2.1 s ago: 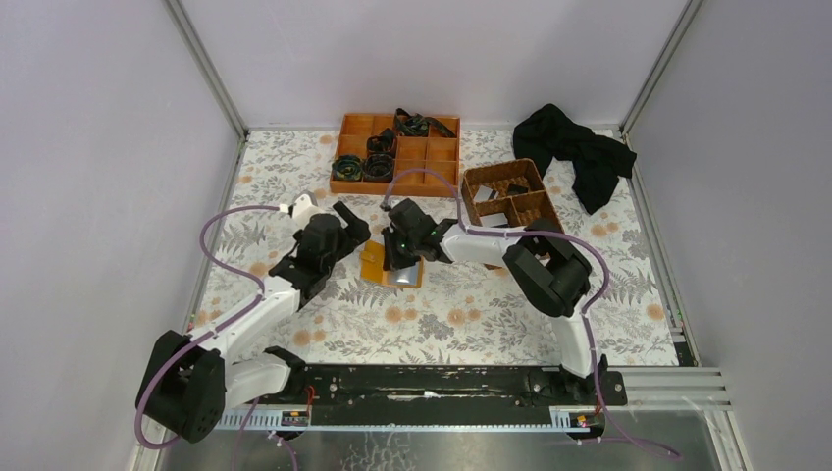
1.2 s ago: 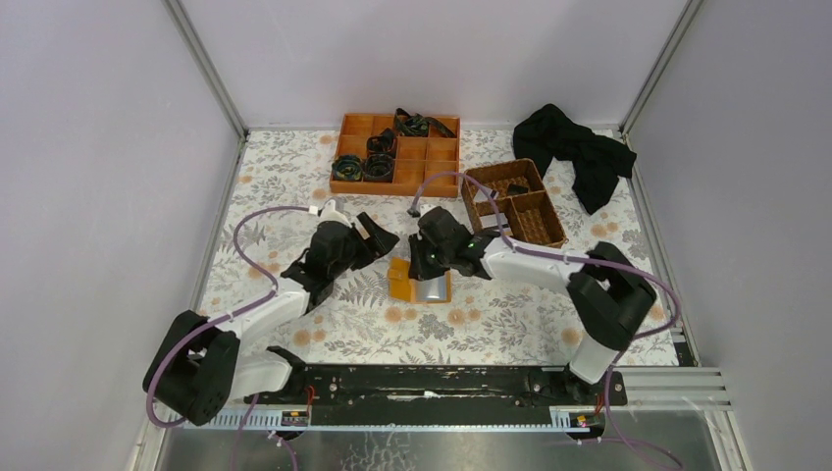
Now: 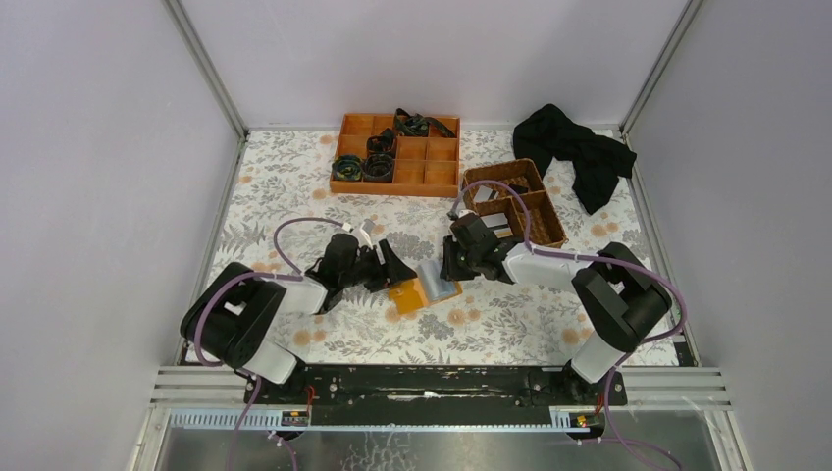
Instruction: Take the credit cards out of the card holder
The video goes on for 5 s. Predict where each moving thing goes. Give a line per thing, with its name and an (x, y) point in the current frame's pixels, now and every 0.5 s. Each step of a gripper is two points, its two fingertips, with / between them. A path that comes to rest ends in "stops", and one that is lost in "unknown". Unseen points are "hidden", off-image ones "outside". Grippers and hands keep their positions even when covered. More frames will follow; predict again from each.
robot's left gripper: (401, 282)/(417, 275) (404, 279)/(419, 273) (404, 279)/(419, 272) (404, 279)/(419, 272) (384, 273)/(403, 266) (382, 260)/(402, 253) (410, 280)/(424, 271) (413, 289)/(428, 278) (421, 284)/(435, 275) stops
robot's right gripper: (441, 273)/(447, 273) (429, 273)/(438, 273) (419, 286)/(426, 286) (417, 284)/(424, 283) (426, 278)/(433, 277) (425, 284)/(432, 282) (424, 279)/(432, 278) (433, 271)/(443, 270) stops

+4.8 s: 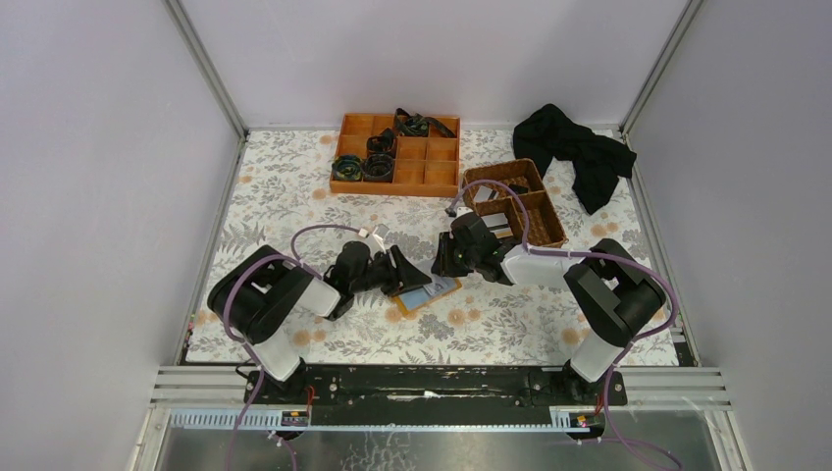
white credit card: (439, 282) (437, 282) (435, 283) (434, 284) (434, 284) (431, 284) (426, 281) (412, 277) (391, 265) (390, 249) (403, 242)
robot's left gripper: (423, 285)/(432, 280) (417, 276)/(425, 270) (415, 271)/(423, 264) (418, 281)/(426, 274) (417, 290)/(424, 284) (421, 291)/(424, 288) (422, 287)/(422, 287) (405, 287)/(405, 287) (385, 279)/(385, 279) (390, 266)/(390, 266) (402, 255)/(402, 255)
robot's right gripper: (432, 268)/(438, 268) (433, 269)/(439, 268) (439, 273)/(446, 273) (439, 273)/(445, 272) (438, 272)/(444, 272) (437, 273)/(443, 273) (436, 272)/(441, 271) (436, 265)/(441, 265) (436, 265)/(441, 265) (453, 261)/(461, 261) (435, 252)/(448, 244)

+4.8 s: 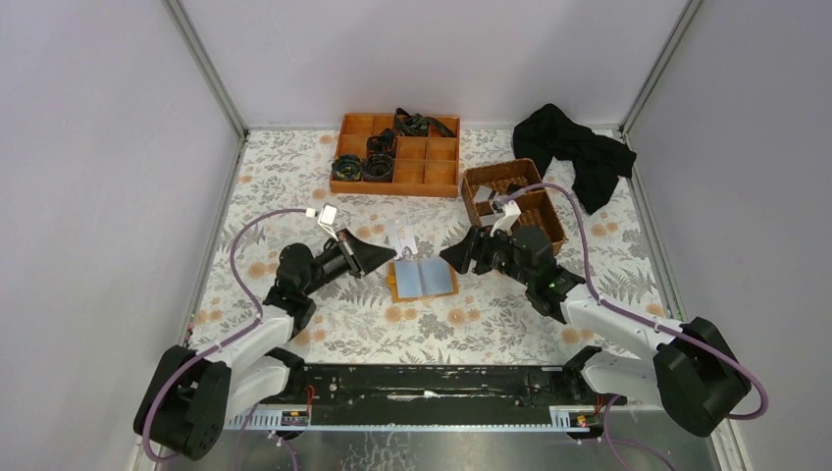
white credit card: (402, 241) (407, 244) (412, 247) (418, 248) (425, 257) (427, 262) (430, 255) (448, 231) hidden hidden hidden
robot's left gripper: (397, 253)/(397, 253) (404, 257)/(404, 257) (408, 259)/(408, 259) (411, 261)/(411, 261) (416, 270)/(416, 270) (418, 277)/(418, 277) (421, 265)/(421, 265) (424, 263)/(424, 267) (427, 266)/(428, 267) stops
robot's right gripper: (443, 251)/(461, 246) (430, 253)/(438, 244) (428, 254)/(428, 254) (431, 255)/(431, 255) (428, 248)/(435, 240) (427, 242)/(431, 238) (432, 254)/(434, 251) (442, 241)/(442, 241) (487, 206)/(487, 206) (496, 224)/(496, 224) (487, 224)/(493, 222)

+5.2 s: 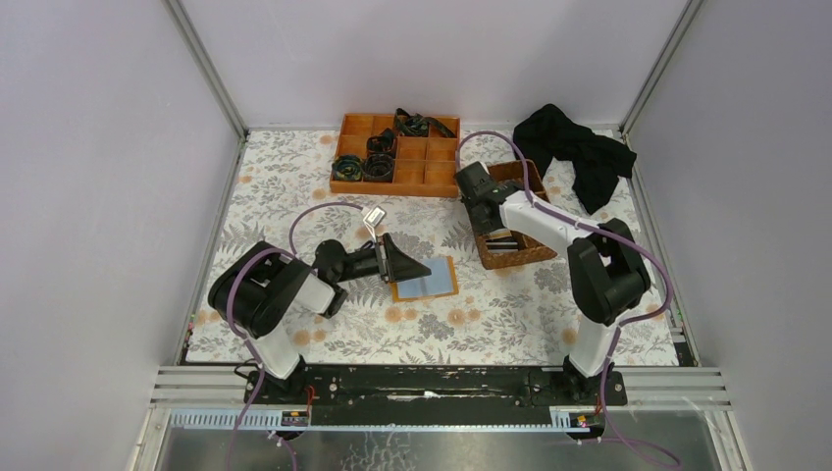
robot's left gripper: (430, 269)/(430, 269) (429, 269)/(431, 267) (408, 249)/(419, 249) (398, 280)/(398, 280) stops
robot's right gripper: (486, 226)/(497, 221) (493, 211)/(505, 208) (456, 247)/(467, 243) (439, 268)/(447, 266) (435, 271)/(444, 268) (432, 270)/(445, 265) (420, 275)/(432, 270) (413, 282)/(424, 277) (402, 272)/(413, 267) (431, 268)/(444, 264) (432, 274)/(445, 269)

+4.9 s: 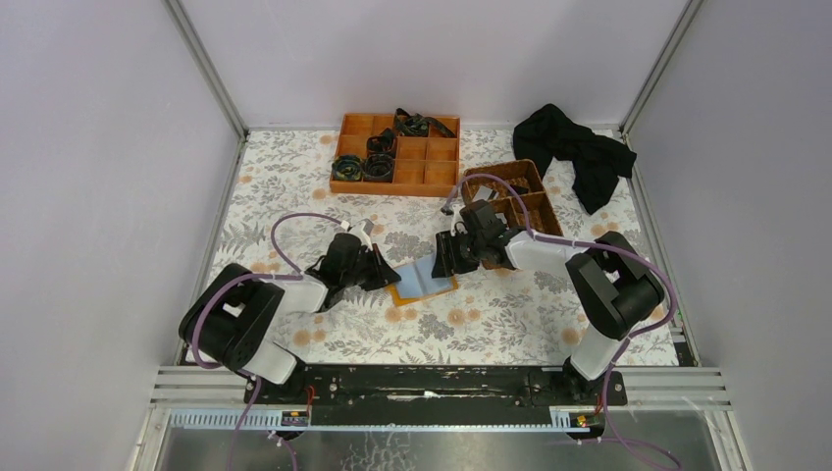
robot's left gripper: (401, 279)/(401, 279) (402, 278)/(402, 278) (402, 278)/(402, 278) (394, 277)/(394, 277) (399, 274)/(399, 274) (408, 291)/(408, 291) (411, 291)/(411, 291) stops
robot's right gripper: (432, 274)/(446, 270) (422, 279)/(434, 275) (408, 284)/(420, 278) (402, 283)/(415, 277) (412, 274)/(425, 269) (418, 272)/(431, 267) (413, 278)/(425, 274) (417, 276)/(420, 276) (424, 273)/(424, 273) (428, 268)/(432, 267) (430, 269)/(430, 269)

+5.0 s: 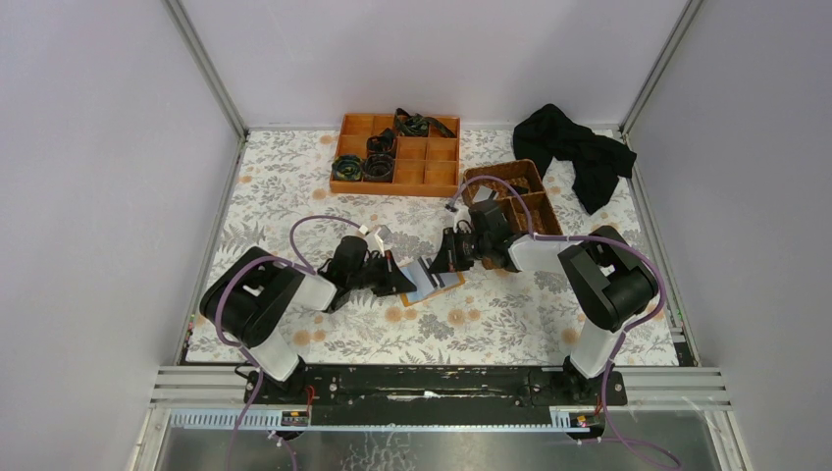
grey card with black stripe: (424, 273) (437, 265) (471, 212) (493, 225) (497, 229) (497, 232) (497, 232) (497, 232) hidden (494, 226) (494, 226)
robot's left gripper: (416, 288)/(416, 288) (416, 288)/(416, 288) (416, 288)/(416, 288) (417, 289)/(417, 289) (417, 289)/(417, 289) (419, 289)/(419, 289) (420, 289)/(420, 289) (415, 285)/(415, 285) (391, 254)/(418, 254) (385, 260)/(413, 256) (411, 265)/(430, 262)
robot's right gripper: (430, 269)/(430, 269) (445, 257)/(445, 257) (479, 206)/(479, 206) (505, 211)/(505, 211) (495, 219)/(495, 219) (487, 216)/(487, 216) (481, 217)/(488, 216) (459, 224)/(469, 222) (449, 249)/(458, 246) (436, 268)/(444, 265) (437, 270)/(445, 266)

